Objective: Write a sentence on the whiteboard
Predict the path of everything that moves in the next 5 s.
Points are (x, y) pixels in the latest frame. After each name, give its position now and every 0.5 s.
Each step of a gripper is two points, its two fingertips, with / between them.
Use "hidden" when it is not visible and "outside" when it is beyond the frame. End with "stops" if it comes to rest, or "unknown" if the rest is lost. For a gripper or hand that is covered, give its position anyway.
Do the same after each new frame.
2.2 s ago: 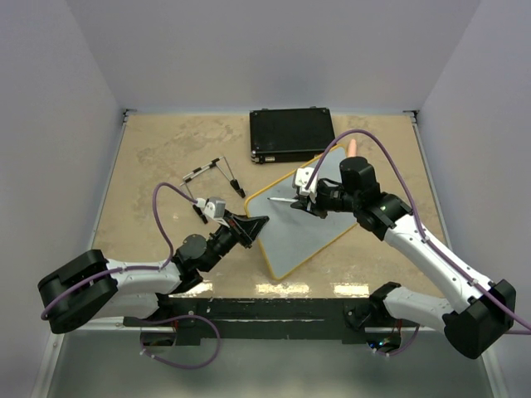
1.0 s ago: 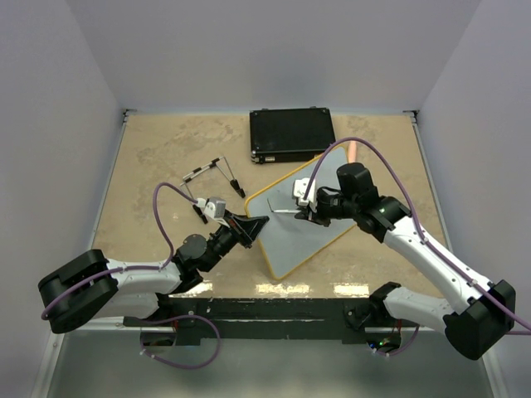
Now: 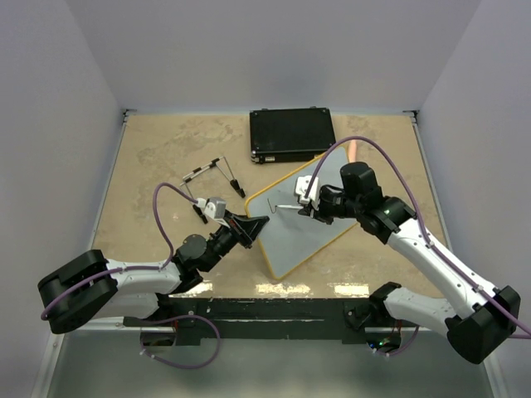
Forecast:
white marker pen: (294, 207) (295, 206) (297, 204) (298, 204) (297, 205) (299, 202) (301, 201) (301, 206) (299, 207) (299, 201) (304, 198)
robot's right gripper: (299, 210)/(300, 206) (301, 208)/(301, 204) (303, 207)/(303, 203) (304, 208)/(304, 204) (302, 208)/(303, 204) (303, 203)/(304, 199) (306, 204)/(307, 201) (306, 210)/(306, 207) (304, 210)/(305, 207) (302, 206)/(302, 202) (311, 198)/(312, 195)

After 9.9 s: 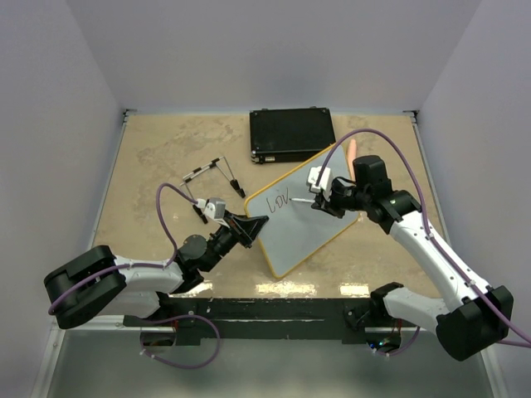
white marker pen: (309, 201) (310, 198) (310, 195) (309, 194) (309, 199) (309, 200) (310, 200) (316, 195) (319, 191) (324, 187) (324, 188)
robot's right gripper: (312, 204)/(313, 201) (314, 202)/(315, 199) (314, 197)/(316, 194) (312, 198)/(313, 195) (312, 203)/(313, 200) (313, 203)/(314, 200) (314, 203)/(315, 200) (321, 198)/(322, 195) (324, 194)/(326, 190) stops

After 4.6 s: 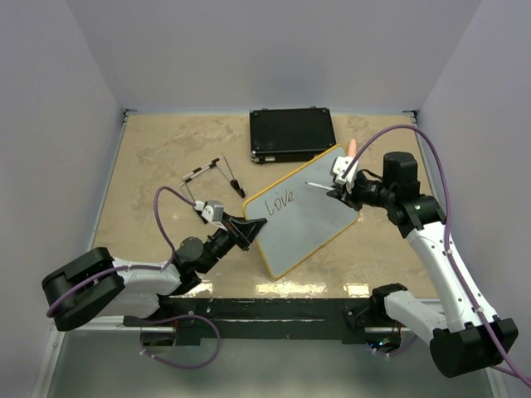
white marker pen: (324, 187) (323, 188) (323, 189) (323, 191) (324, 195) (324, 194) (322, 191) (318, 188) (314, 184) stops
robot's right gripper: (329, 191)/(330, 188) (328, 193)/(329, 189) (328, 193)/(329, 190) (328, 194)/(329, 190) (329, 199)/(330, 196) (331, 198)/(332, 194) (326, 195)/(327, 192) (320, 189)/(321, 185) stops

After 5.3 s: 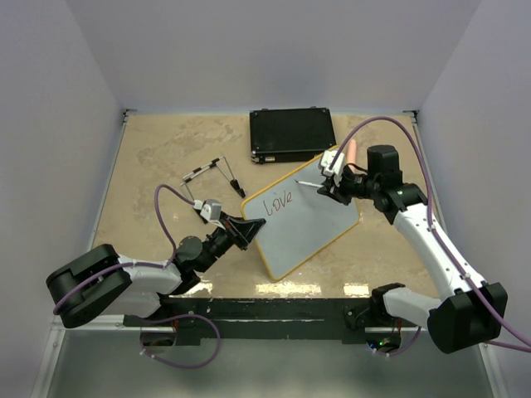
white marker pen: (314, 185) (316, 191) (317, 196) (318, 196) (317, 193) (318, 189) (319, 191) (320, 195) (318, 196) (316, 196) (326, 185)
robot's right gripper: (319, 189)/(320, 186) (320, 195)/(321, 191) (321, 200)/(322, 197) (322, 202)/(322, 198) (321, 198)/(322, 195) (322, 193)/(323, 190) (324, 195)/(325, 192) (325, 199)/(326, 196) (321, 202)/(322, 199) (318, 202)/(319, 199) (330, 189)/(331, 185)

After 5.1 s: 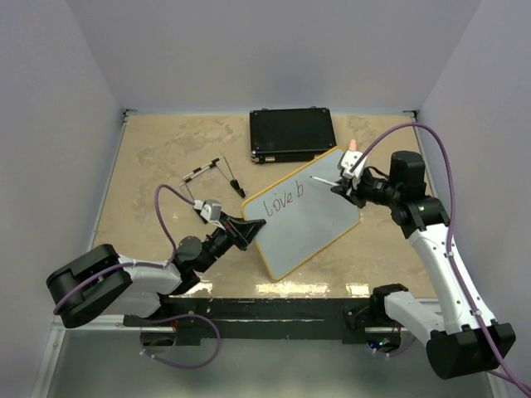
white marker pen: (329, 182) (328, 183) (327, 183) (325, 183) (322, 184) (323, 185) (321, 189) stops
robot's right gripper: (332, 187)/(334, 184) (332, 187)/(334, 184) (331, 187)/(333, 184) (329, 187)/(330, 184) (325, 187)/(327, 184) (327, 190)/(329, 187) (325, 196)/(326, 193) (324, 194)/(326, 191) (326, 191)/(327, 188) (327, 199)/(328, 196) (327, 197)/(329, 194)

